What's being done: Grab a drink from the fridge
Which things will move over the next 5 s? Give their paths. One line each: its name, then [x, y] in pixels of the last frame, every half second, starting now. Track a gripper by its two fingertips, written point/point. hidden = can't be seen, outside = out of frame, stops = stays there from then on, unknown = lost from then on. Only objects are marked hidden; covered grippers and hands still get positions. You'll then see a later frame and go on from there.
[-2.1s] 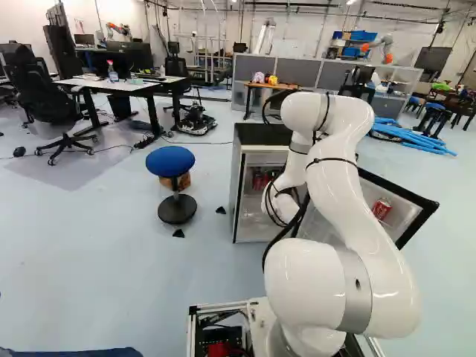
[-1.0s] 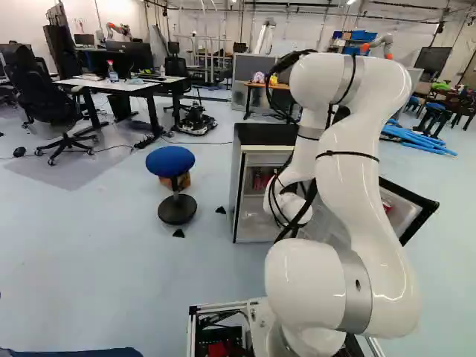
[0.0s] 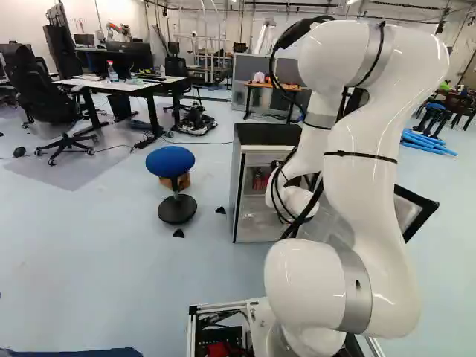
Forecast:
robot's right gripper: [275, 183]/[285, 183] [274, 185]/[284, 185] [272, 181]/[283, 181] [273, 174]/[284, 175] [274, 168]/[285, 169] [276, 163]/[287, 164] [277, 157]/[288, 158] [278, 151]/[289, 152] [278, 144]/[289, 146] [279, 138]/[290, 139] [279, 131]/[290, 133]

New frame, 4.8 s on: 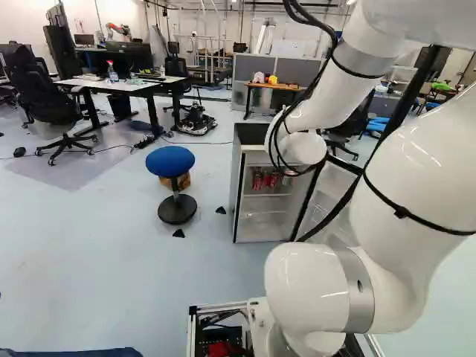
red soda can: hidden hidden [279, 135] [273, 131] [268, 128] [263, 125] [257, 124] stops
robot's right gripper: [279, 134]/[290, 136] [278, 127]/[289, 129] [275, 123]/[285, 125] [270, 121]/[280, 122] [265, 117]/[275, 119] [259, 115]/[268, 116] [253, 115]/[262, 115] [251, 115]/[259, 115] [251, 117]/[259, 116] [246, 117]/[265, 116] [245, 119]/[268, 118]

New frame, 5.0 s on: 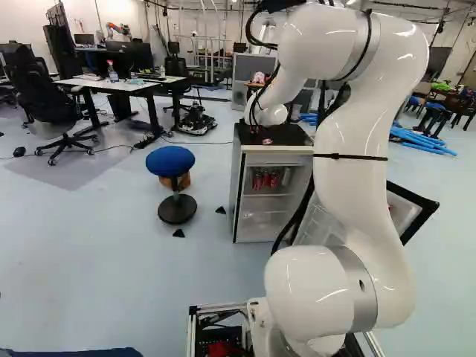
robot's right gripper: [245, 119]/[268, 118] [249, 123]/[273, 122] [257, 129]/[282, 126] [268, 132]/[295, 128] [283, 135]/[311, 128] [297, 142]/[327, 136] [309, 144]/[342, 142] [320, 146]/[354, 148] [330, 146]/[365, 153] [340, 147]/[375, 157] [350, 147]/[385, 160]

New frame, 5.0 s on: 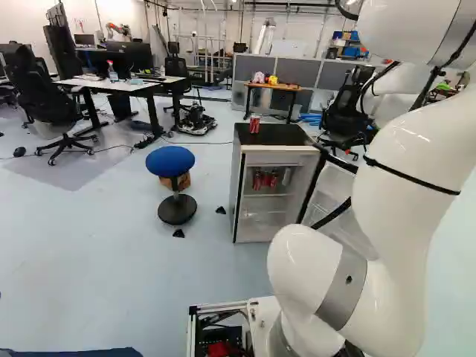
robot's right gripper: [350, 147]/[385, 160] [361, 147]/[396, 160] [368, 148]/[403, 161] [369, 148]/[403, 161] [368, 150]/[401, 163] [368, 153]/[400, 166] [364, 161]/[395, 174] [363, 163]/[394, 177] [362, 166]/[394, 181] [362, 169]/[395, 185] [362, 172]/[396, 188]

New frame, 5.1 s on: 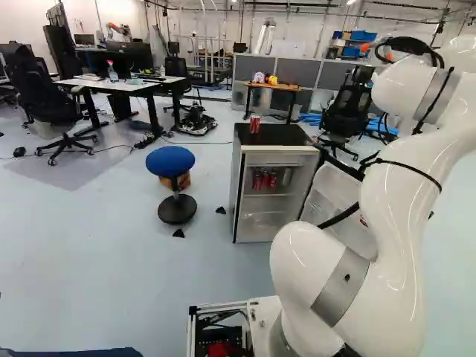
mini fridge door: [351, 222] [344, 225] [334, 226] [324, 227] [315, 226] [305, 224] [295, 221] [288, 218] [283, 216] [280, 213] [278, 211]
robot's right gripper: [362, 173]/[396, 189] [359, 176]/[394, 193] [355, 180]/[390, 198] [349, 183]/[385, 202] [342, 186]/[378, 205] [332, 188]/[368, 206] [320, 189]/[356, 207] [308, 191]/[344, 206] [298, 190]/[333, 204] [289, 188]/[323, 200] [282, 186]/[315, 195]

